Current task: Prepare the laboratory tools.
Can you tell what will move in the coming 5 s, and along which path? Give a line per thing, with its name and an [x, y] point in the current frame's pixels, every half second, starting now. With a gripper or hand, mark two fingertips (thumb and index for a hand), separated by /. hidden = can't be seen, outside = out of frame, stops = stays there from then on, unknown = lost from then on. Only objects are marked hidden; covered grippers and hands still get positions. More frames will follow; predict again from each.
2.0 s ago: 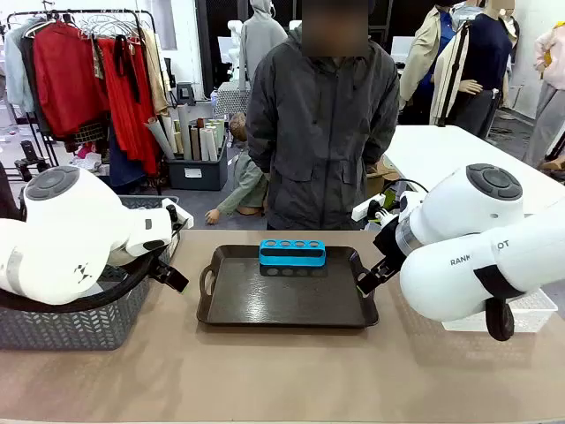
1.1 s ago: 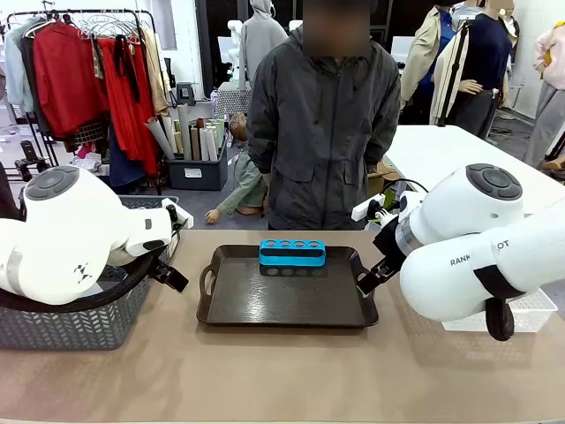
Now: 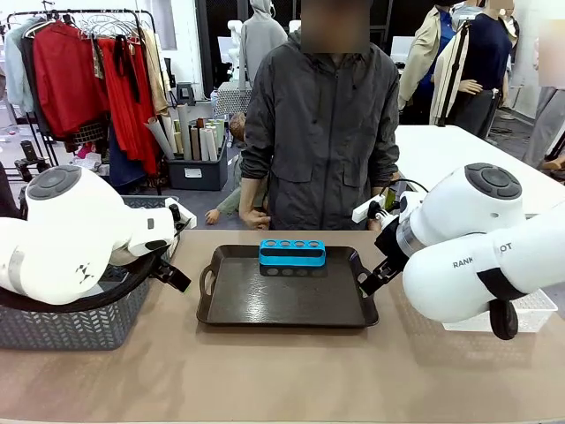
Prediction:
hand on the left: [269, 219]/[267, 226] [261, 234]/[255, 242] [267, 234]/[261, 242] [267, 235]/[261, 243] [266, 235]/[261, 243] [266, 234]/[260, 242] [266, 234]/[261, 242] [264, 234]/[259, 242] [260, 236]/[255, 244] [256, 237]/[251, 245] [254, 238]/[248, 246]
hand on the right: [367, 222]/[371, 229] [367, 232]/[372, 240] [365, 234]/[370, 242] [365, 234]/[369, 242] [365, 234]/[369, 242] [365, 234]/[370, 242] [365, 234]/[370, 242] [365, 234]/[369, 242] [362, 236]/[366, 244] stops
robot's left gripper: [186, 290]/[159, 271] [197, 285]/[172, 263] [198, 286]/[174, 262] [198, 286]/[174, 263] [199, 268]/[178, 241] [191, 243]/[174, 211] [193, 245]/[176, 212] [193, 246]/[177, 214] [210, 243]/[196, 216] [213, 209]/[199, 189] [212, 193]/[198, 177]
robot's right gripper: [389, 270]/[362, 292] [402, 266]/[375, 291] [403, 267]/[375, 292] [403, 267]/[375, 292] [379, 258]/[350, 277] [382, 218]/[354, 235] [381, 218]/[353, 236] [381, 219]/[353, 236] [375, 217]/[346, 232] [377, 188]/[352, 199] [389, 173]/[367, 182]

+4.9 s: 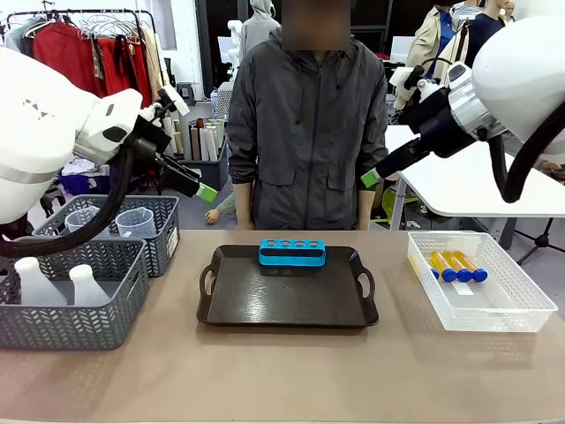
yellow test tube with blue cap: [456, 266] [456, 266] [456, 266] [456, 266] [456, 266] [456, 267] [455, 255] [452, 223] [414, 187] [352, 149] [311, 116]
hand on the right: [356, 238]/[360, 246] [368, 234]/[373, 242] [401, 220]/[409, 223] [439, 207]/[451, 204] [456, 228]/[469, 228] [457, 266]/[472, 273] [454, 255]/[471, 264] [451, 221]/[470, 224] [411, 184]/[428, 181] [348, 147]/[357, 136] [303, 110]/[307, 93]
robot's left gripper: [213, 196]/[199, 179] [210, 186]/[196, 171] [210, 187]/[195, 171] [206, 192]/[191, 177] [165, 202]/[146, 192] [153, 205]/[129, 196] [153, 207]/[129, 198] [149, 217]/[120, 214] [150, 229]/[119, 228] [147, 237]/[115, 235] [147, 238]/[118, 235]

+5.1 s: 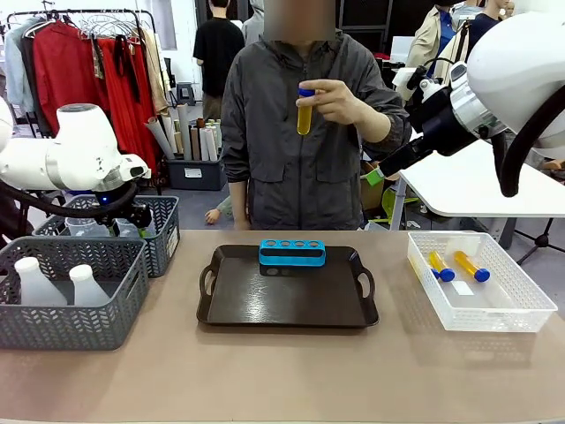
clear measuring cup: [137, 231] [138, 230] [137, 224] [149, 183] [169, 132] [185, 125] [191, 131] [237, 159] [275, 189] [285, 194] [284, 194]
yellow test tube with blue cap: [305, 110] [299, 86] [298, 47] [301, 28] [302, 18] [304, 26] [307, 72] [311, 130] [314, 182] [314, 221] [314, 240]
hand on the right: [297, 102]/[300, 85] [289, 75]/[292, 55] [288, 33]/[290, 11] [291, 14]/[296, 1] [294, 3]/[298, 0] [295, 8]/[298, 0] [302, 57]/[309, 41] [308, 117]/[307, 102] [313, 174]/[312, 160] [314, 216]/[311, 207] [319, 226]/[317, 222]
robot's left gripper: [145, 238]/[120, 236] [137, 239]/[127, 238] [131, 234]/[126, 233] [122, 191]/[117, 190] [147, 143]/[142, 141] [164, 136]/[161, 133] [171, 140]/[167, 137] [220, 166]/[218, 162] [255, 196]/[254, 192] [262, 197]/[261, 193] [261, 196]/[259, 193]

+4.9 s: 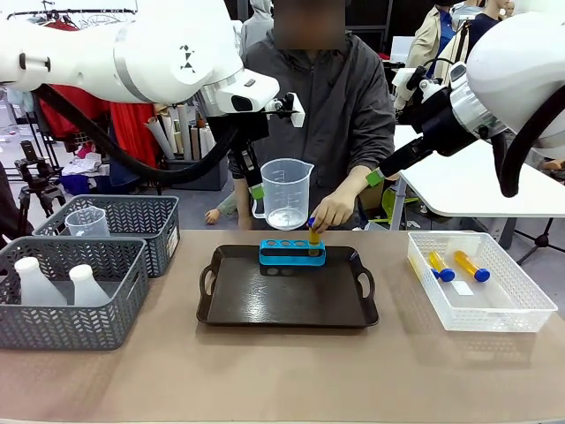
clear measuring cup: [284, 194] [284, 194] [285, 195] [312, 218] [329, 243] [330, 260] [328, 270] stops
yellow test tube with blue cap: [441, 266] [441, 266] [441, 266] [441, 266] [441, 266] [441, 266] [445, 263] [440, 233] [386, 174] [338, 123] [315, 95]
hand on the left: [252, 231]/[248, 239] [259, 232]/[254, 240] [264, 232]/[260, 240] [263, 231]/[259, 239] [259, 228]/[255, 236] [253, 226]/[249, 234] [252, 225]/[249, 232] [252, 226]/[249, 234] [252, 229]/[248, 237] [251, 232]/[247, 240] [251, 234]/[246, 242]
hand on the right: [317, 231]/[312, 224] [329, 210]/[338, 212] [346, 218]/[360, 223] [363, 225]/[372, 231] [390, 216]/[399, 224] [429, 245]/[448, 249] [438, 264]/[462, 265] [434, 236]/[458, 236] [381, 175]/[397, 169] [333, 122]/[342, 108] [309, 90]/[313, 68]
robot's left gripper: [261, 196]/[259, 192] [261, 196]/[259, 193] [261, 197]/[260, 193] [286, 208]/[285, 204] [309, 243]/[309, 239] [309, 255]/[310, 251] [309, 265]/[309, 262] [305, 268]/[306, 262] [303, 257]/[303, 240] [291, 243]/[290, 220] [263, 228]/[258, 205]

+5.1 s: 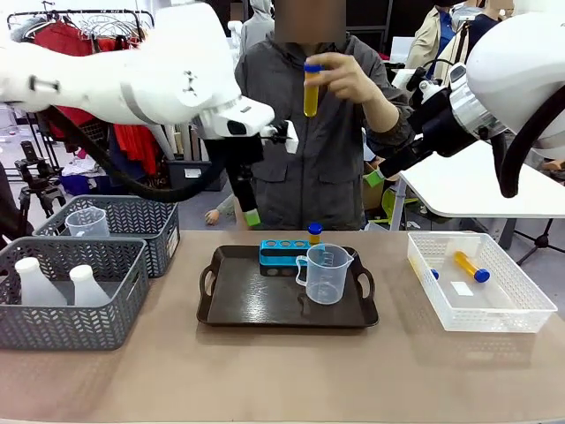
white conical flask: [40, 292] [40, 292] [40, 292] [40, 292] [40, 292] [40, 292] [40, 292] [40, 292] [40, 292] [40, 292] [31, 278]
yellow test tube with blue cap: [311, 89] [305, 39] [305, 8] [305, 8] [302, 33] [299, 114] [300, 198] [300, 236] [300, 243] stops
hand on the left: [251, 234]/[246, 242] [250, 235]/[245, 243] [251, 236]/[246, 244] [251, 236]/[247, 244] [252, 234]/[247, 242] [251, 229]/[247, 237] [251, 225]/[248, 233] [252, 223]/[249, 231] [260, 225]/[256, 233] stops
hand on the right: [305, 83]/[307, 60] [298, 29]/[301, 4] [300, 0]/[305, 0] [300, 0]/[305, 0] [296, 20]/[301, 2] [295, 103]/[295, 87] [297, 192]/[295, 179] [300, 228]/[295, 221] [324, 209]/[332, 216] [362, 224]/[368, 231] [374, 224]/[379, 231]
robot's left gripper: [255, 222]/[248, 200] [215, 202]/[195, 184] [158, 210]/[132, 192] [159, 212]/[134, 194] [151, 199]/[123, 183] [99, 189]/[57, 181] [63, 226]/[19, 223] [54, 260]/[10, 264] [56, 269]/[12, 273] [47, 275]/[10, 277] [38, 277]/[19, 278]

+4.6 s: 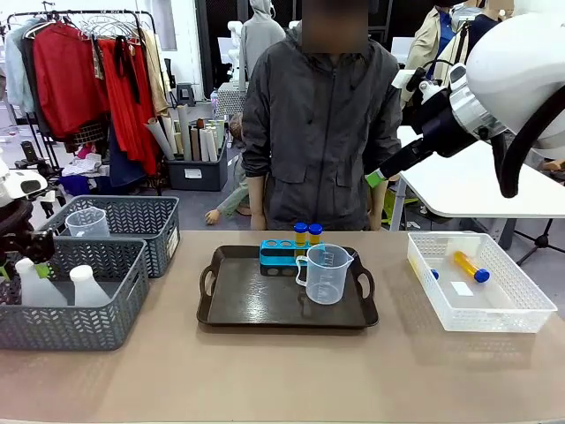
white conical flask: [40, 292] [29, 274] [18, 255] [9, 238] [7, 226] [10, 207] [25, 147] [53, 70] [125, 50] [154, 54] [176, 79]
orange test tube with blue cap: [471, 266] [471, 266] [471, 266] [471, 266] [469, 267] [468, 265] [424, 215] [338, 149] [305, 101] [296, 53] [295, 23]
hand on the left: [266, 228]/[260, 236] [263, 227]/[258, 235] [260, 226]/[255, 234] [257, 225]/[253, 233] [255, 222]/[251, 230] [253, 222]/[249, 230] [254, 223]/[250, 231] [254, 225]/[250, 233] [254, 226]/[249, 234] [252, 229]/[248, 237] [252, 231]/[247, 239]
hand on the right: [370, 229]/[374, 236] [375, 223]/[380, 230] [380, 217]/[386, 223] [396, 220]/[405, 226] [455, 259]/[476, 264] [466, 269]/[489, 271] [418, 214]/[437, 210] [335, 149]/[341, 136] [301, 98]/[303, 82] [293, 46]/[296, 26] [293, 14]/[297, 1]
robot's left gripper: [44, 276]/[11, 277] [38, 277]/[19, 278] [34, 259]/[14, 259] [6, 214]/outside [3, 199]/outside [4, 196]/outside [25, 126]/[1, 118] [36, 35]/[14, 21] [123, 21]/[108, 6] [145, 30]/[131, 16] [165, 45]/[153, 31]

